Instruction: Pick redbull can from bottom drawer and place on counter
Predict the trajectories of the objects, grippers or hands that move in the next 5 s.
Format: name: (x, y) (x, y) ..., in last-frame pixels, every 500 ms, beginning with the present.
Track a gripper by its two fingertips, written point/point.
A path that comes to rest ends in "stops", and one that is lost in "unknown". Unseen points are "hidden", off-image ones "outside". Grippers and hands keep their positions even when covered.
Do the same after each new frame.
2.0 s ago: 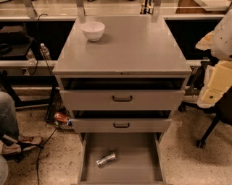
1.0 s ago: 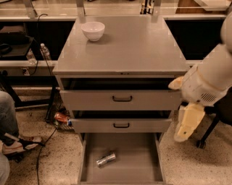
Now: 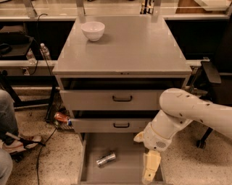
robot gripper with yellow fingers: (134, 139)/(146, 182) (135, 139)/(145, 182) (135, 139)/(145, 182) (135, 139)/(142, 179) (134, 139)/(138, 178) (133, 138)/(137, 176) (135, 138)/(136, 175) (135, 141)/(135, 176) (133, 142)/(131, 175) (129, 143)/(127, 174) (125, 143)/(123, 173)

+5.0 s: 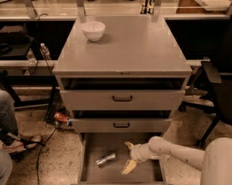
silver and blue Red Bull can: (106, 159) (106, 159) (106, 159) (106, 159) (106, 159) (106, 159) (105, 158) (104, 155) (101, 149) (102, 147) (103, 146)
robot gripper with yellow fingers: (125, 143)/(123, 173) (119, 146)/(117, 176) (113, 148)/(111, 177) (109, 148)/(107, 177) (108, 148)/(106, 176) (108, 147)/(105, 175) (109, 147)/(105, 175) (108, 151)/(105, 169) (107, 160)/(106, 162) (107, 157)/(107, 160) (107, 156)/(106, 158)

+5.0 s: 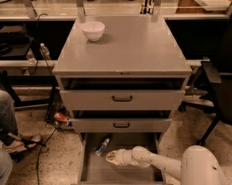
silver and blue Red Bull can: (103, 146) (101, 146) (101, 146) (103, 146) (103, 146) (103, 147) (103, 147) (103, 146) (98, 145) (99, 143) (105, 142)
robot gripper with yellow fingers: (107, 156)/(106, 158) (105, 154)/(104, 156) (107, 150)/(102, 159) (112, 144)/(99, 164) (114, 142)/(97, 163) (111, 144)/(90, 157) (111, 143)/(87, 152) (110, 143)/(86, 149) (104, 142)/(89, 147) (103, 142)/(94, 145) (109, 140)/(101, 143)

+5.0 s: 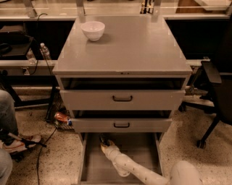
silver and blue Red Bull can: (105, 142) (110, 142) (113, 144) (114, 147) (117, 151) (116, 155) (115, 156) (114, 156) (110, 161) (110, 159) (112, 152)
robot gripper with yellow fingers: (109, 140)/(101, 143) (113, 140)/(106, 145) (116, 142)/(110, 147) (118, 144)/(111, 151) (120, 148)/(114, 156) (119, 151)/(114, 160) (118, 152)/(113, 161) (116, 150)/(112, 161) (111, 153)/(110, 168) (111, 151)/(111, 166) (113, 145)/(112, 160)

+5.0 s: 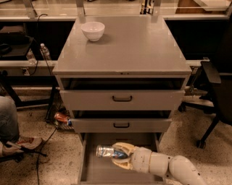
silver and blue Red Bull can: (112, 152) (117, 137) (120, 122) (120, 119) (122, 106) (124, 87) (123, 67) (121, 66) (120, 59) (119, 49) (117, 40)
robot gripper with yellow fingers: (113, 145)/(112, 160) (118, 131)/(117, 146) (121, 116)/(120, 130) (121, 112)/(120, 127) (123, 99)/(123, 114) (124, 81)/(124, 95) (122, 60)/(123, 74) (121, 59)/(121, 74) (119, 52)/(123, 69) (118, 42)/(122, 59) (116, 33)/(119, 51)

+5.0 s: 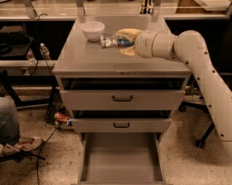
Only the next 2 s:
silver and blue Red Bull can: (117, 40) (117, 37) (115, 35) (114, 37) (113, 39)
robot gripper with yellow fingers: (116, 33)/(119, 51) (115, 30)/(119, 46) (113, 28)/(117, 45) (111, 30)/(115, 45) (111, 31)/(115, 47)

